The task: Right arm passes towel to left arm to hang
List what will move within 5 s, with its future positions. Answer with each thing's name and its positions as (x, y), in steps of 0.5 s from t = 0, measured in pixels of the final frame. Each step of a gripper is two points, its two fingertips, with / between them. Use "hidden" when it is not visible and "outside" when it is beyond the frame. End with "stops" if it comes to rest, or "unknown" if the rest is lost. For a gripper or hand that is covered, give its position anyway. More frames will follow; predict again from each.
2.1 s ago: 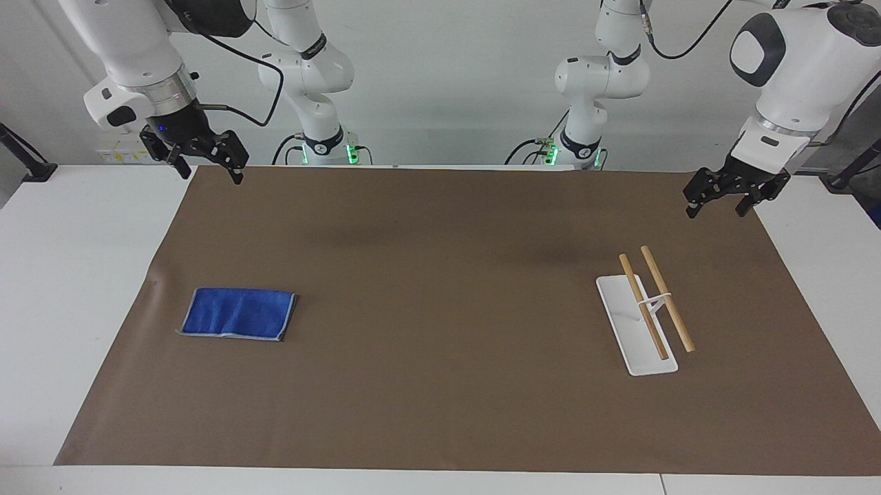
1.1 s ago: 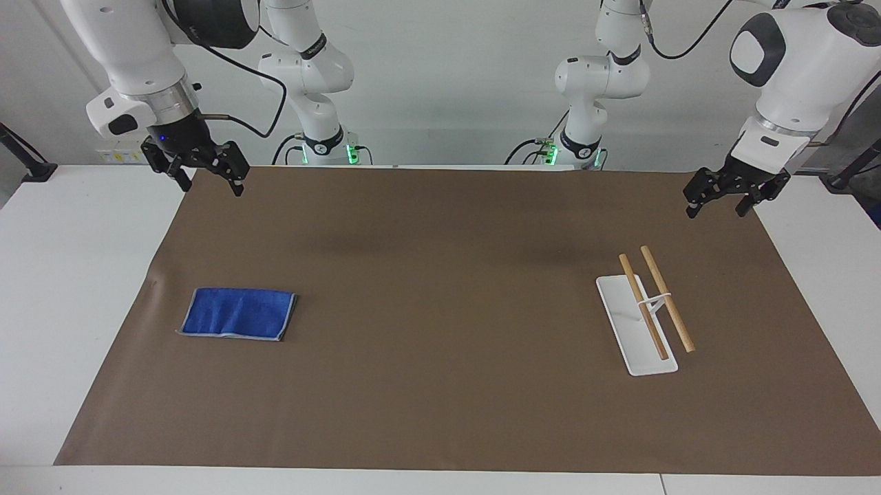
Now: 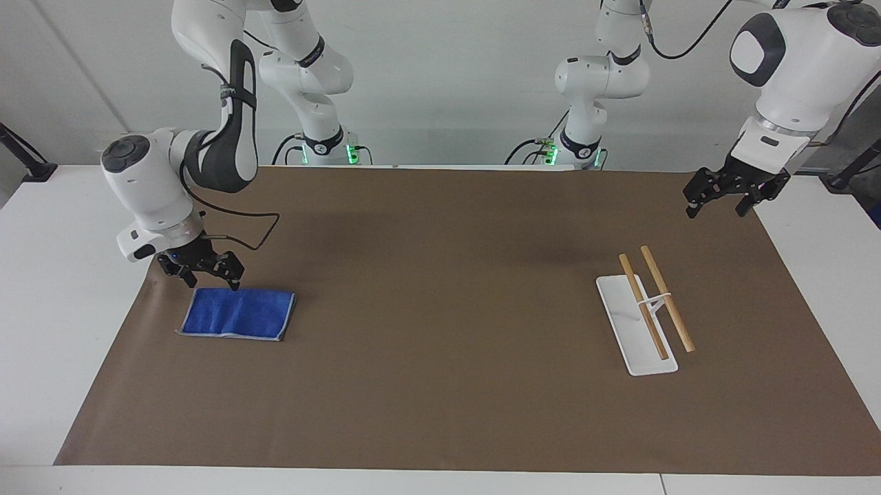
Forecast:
blue towel: (238, 313) (238, 313) (238, 314) (240, 315) (241, 316) (247, 317) (272, 306) (331, 287) (390, 256) (433, 235) (448, 231)
robot's left gripper: (693, 214)/(739, 212) (693, 214)/(739, 212) (693, 214)/(739, 212) (693, 214)/(739, 212) (693, 214)/(739, 212) (691, 214)/(738, 212) (681, 213)/(729, 212) (659, 210)/(700, 210) (606, 227)/(630, 220) (564, 253)/(569, 238) (526, 267)/(518, 249)
robot's right gripper: (195, 285)/(235, 287) (204, 301)/(242, 304) (210, 313)/(247, 314) (218, 315)/(243, 316) (228, 317)/(234, 317) (228, 316)/(234, 316) (260, 301)/(266, 300) (318, 278)/(324, 278) (368, 246)/(373, 245) (416, 225)/(421, 223) (432, 221)/(436, 219)

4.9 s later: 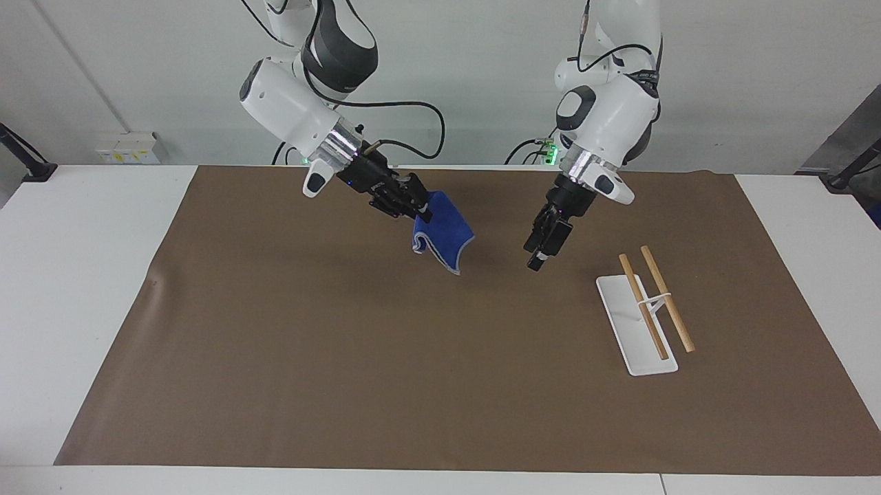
blue towel: (443, 231) (460, 232) (472, 230) (474, 230) (475, 231) (474, 232) (488, 243) (530, 268) (577, 291) (627, 308) (634, 307)
robot's left gripper: (534, 268)/(529, 251) (501, 256)/(491, 238) (490, 251)/(481, 235) (496, 255)/(490, 245) (502, 258)/(499, 253) (499, 257)/(499, 257) (502, 259)/(502, 258) (546, 275)/(546, 275) (626, 299)/(626, 299) (644, 307)/(644, 307) (661, 304)/(662, 304)
robot's right gripper: (427, 221)/(432, 219) (444, 222)/(448, 221) (459, 218)/(463, 217) (459, 218)/(463, 217) (459, 219)/(463, 218) (458, 219)/(462, 218) (445, 223)/(461, 219) (379, 241)/(412, 236) (316, 223)/(354, 222) (266, 203)/(309, 209) (240, 186)/(285, 192)

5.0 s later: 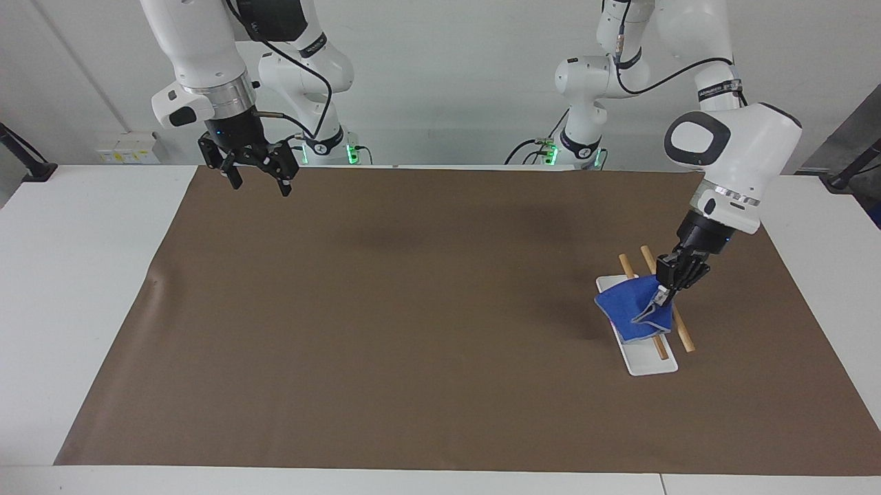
blue towel: (635, 307) (649, 305) (656, 299) (656, 296) (646, 300) stops
robot's left gripper: (662, 303)/(663, 303) (691, 300)/(691, 300) (712, 297)/(713, 297) (712, 293)/(713, 293) (703, 290)/(722, 289) (701, 280)/(728, 280) (738, 232)/(771, 233) (717, 194)/(753, 194) (690, 188)/(732, 185) stops
robot's right gripper: (239, 186)/(285, 192) (229, 189)/(275, 195) (230, 193)/(276, 199) (217, 195)/(264, 200) (218, 194)/(265, 199) (214, 193)/(261, 198) stops

